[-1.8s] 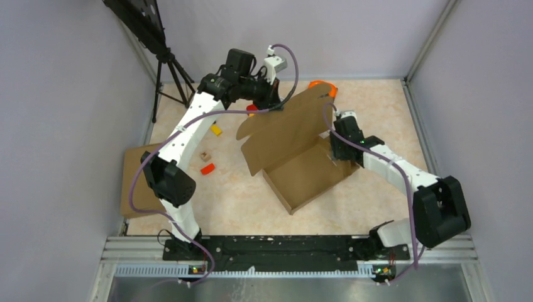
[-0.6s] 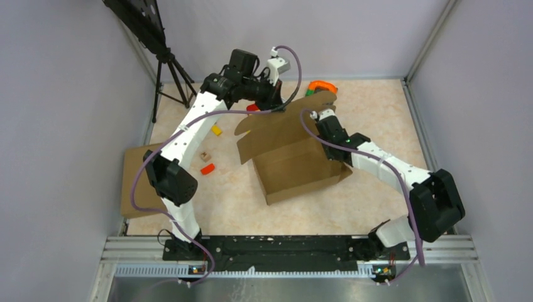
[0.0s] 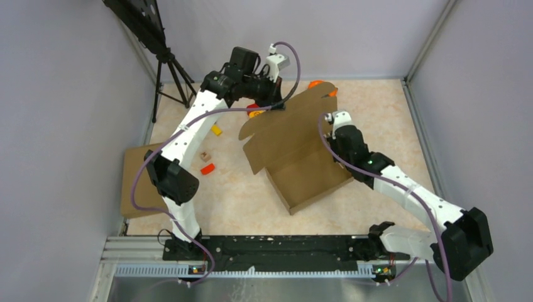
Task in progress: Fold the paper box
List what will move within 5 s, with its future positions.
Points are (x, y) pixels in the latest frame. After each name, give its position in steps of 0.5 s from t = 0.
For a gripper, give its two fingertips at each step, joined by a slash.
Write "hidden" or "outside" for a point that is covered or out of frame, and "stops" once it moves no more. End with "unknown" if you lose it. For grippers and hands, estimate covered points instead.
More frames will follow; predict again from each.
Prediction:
brown cardboard box: (297, 148) (295, 148) (296, 150) (300, 152) (301, 154) (304, 156) (304, 157) (303, 157) (301, 151) (297, 150) (294, 152)
robot's left gripper: (285, 108)/(285, 108) (286, 108)/(286, 108) (287, 110)/(287, 110) (286, 112)/(286, 112) (287, 112)/(287, 112) (286, 114)/(286, 114) (286, 115)/(286, 115) (286, 115)/(286, 115) (286, 109)/(287, 110) (260, 118)/(274, 122) (265, 119)/(278, 123)
robot's right gripper: (336, 146)/(337, 146) (324, 157)/(325, 157) (321, 166)/(326, 164) (319, 170)/(337, 166) (329, 162)/(331, 162) (336, 167)/(340, 166) (340, 160)/(353, 156) (337, 166)/(350, 162) (339, 165)/(340, 165) (333, 163)/(334, 163) (332, 163)/(333, 163)

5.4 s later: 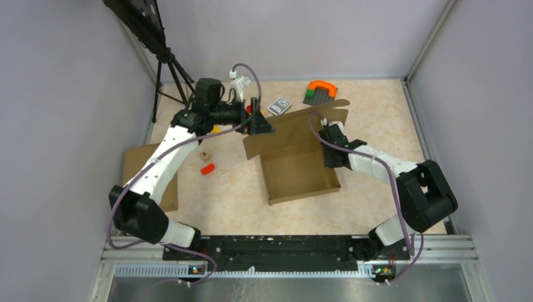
robot's left gripper: (262, 126)/(274, 129) (251, 133)/(261, 136) (231, 127)/(248, 128) (227, 125)/(239, 117) (236, 129)/(246, 121) (249, 124)/(249, 124) (260, 120)/(260, 120) (267, 136)/(267, 136) (264, 156)/(264, 156) (226, 129)/(246, 121) (240, 116)/(254, 108)

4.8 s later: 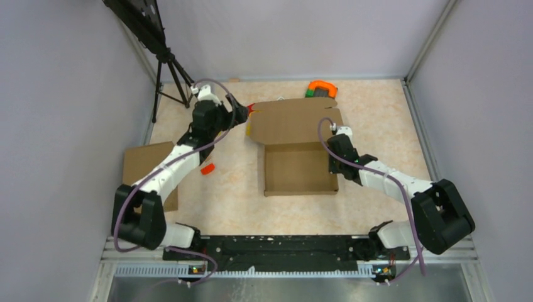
robot's left gripper: (229, 117)/(247, 110) (239, 132)/(254, 123) (246, 129)/(256, 120) (254, 124)/(254, 124) (255, 121)/(255, 121) (256, 128)/(256, 128) (254, 134)/(254, 134) (256, 138)/(256, 138) (257, 139)/(257, 139) (259, 138)/(259, 138) (262, 139)/(262, 139)
robot's right gripper: (334, 164)/(334, 164) (332, 165)/(333, 165) (332, 165)/(332, 165) (332, 167)/(332, 167) (334, 166)/(334, 166) (332, 162)/(333, 162) (329, 156)/(329, 156) (327, 153)/(329, 154) (326, 150)/(333, 151) (329, 151)/(338, 152) (328, 159)/(336, 159)

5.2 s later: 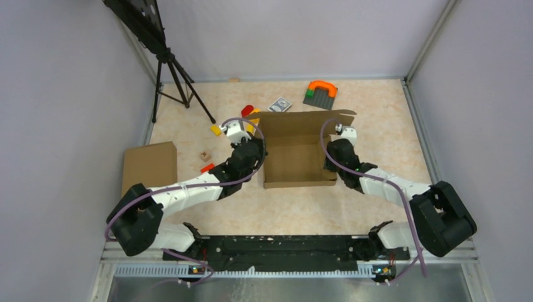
brown cardboard box: (301, 147) (302, 148) (303, 146) (303, 138) (302, 132) (301, 137) (300, 138) (298, 139) (297, 140) stops
robot's left gripper: (262, 140)/(262, 140) (264, 140)/(264, 140) (265, 140)/(265, 140) (264, 153)/(264, 153) (253, 151)/(266, 146) (248, 117)/(263, 112) (253, 117)/(267, 111) (255, 116)/(268, 111) (253, 116)/(264, 111) (249, 111)/(254, 109) (256, 110)/(256, 110)
robot's right gripper: (327, 159)/(337, 160) (330, 160)/(334, 161) (330, 161)/(334, 161) (327, 160)/(336, 161) (328, 161)/(339, 161) (325, 166)/(337, 166) (331, 172)/(336, 172) (334, 176)/(334, 176) stops

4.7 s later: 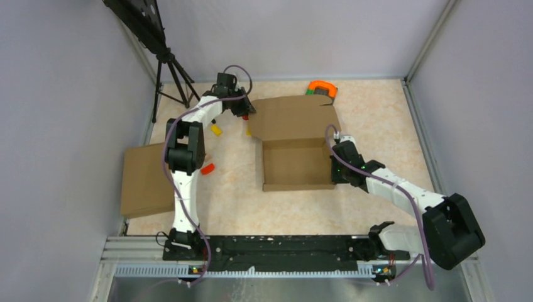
brown cardboard box: (296, 142) (294, 142) (298, 130) (298, 137) (298, 143) (297, 144) (297, 144) (297, 141) (295, 140) (292, 138) (291, 138)
robot's left gripper: (252, 113)/(255, 111) (253, 110)/(253, 110) (257, 108)/(257, 108) (255, 124)/(255, 124) (256, 135)/(256, 135) (255, 138)/(255, 138) (255, 138)/(255, 138) (256, 137)/(256, 137) (255, 136)/(255, 136) (251, 133)/(251, 133) (250, 133)/(250, 133)
robot's right gripper: (334, 176)/(334, 176) (334, 176)/(334, 176) (334, 173)/(334, 173) (331, 169)/(331, 169) (329, 165)/(332, 165) (329, 161)/(338, 161) (332, 161)/(348, 161) (338, 138)/(357, 138) (332, 131)/(350, 127) (328, 115)/(345, 105) (323, 109)/(334, 97)

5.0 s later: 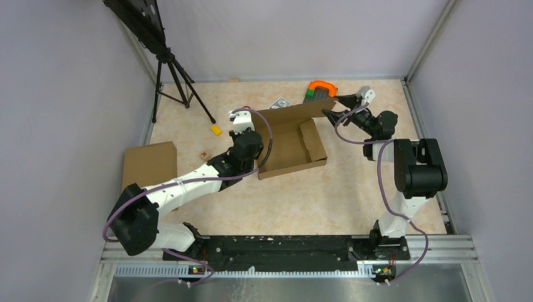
robot's left gripper: (250, 133)/(250, 133) (250, 133)/(250, 133) (252, 133)/(252, 133) (255, 130)/(255, 130) (255, 125)/(255, 125) (255, 124)/(255, 124) (255, 135)/(255, 135) (256, 144)/(256, 144) stops
robot's right gripper: (323, 109)/(333, 97) (326, 106)/(328, 104) (323, 105)/(323, 105) (323, 103)/(323, 103) (322, 99)/(322, 99) (322, 101)/(322, 101) (324, 117)/(324, 117) (324, 132)/(325, 132) (321, 140)/(331, 138) (327, 143)/(339, 140) (330, 102)/(341, 100)

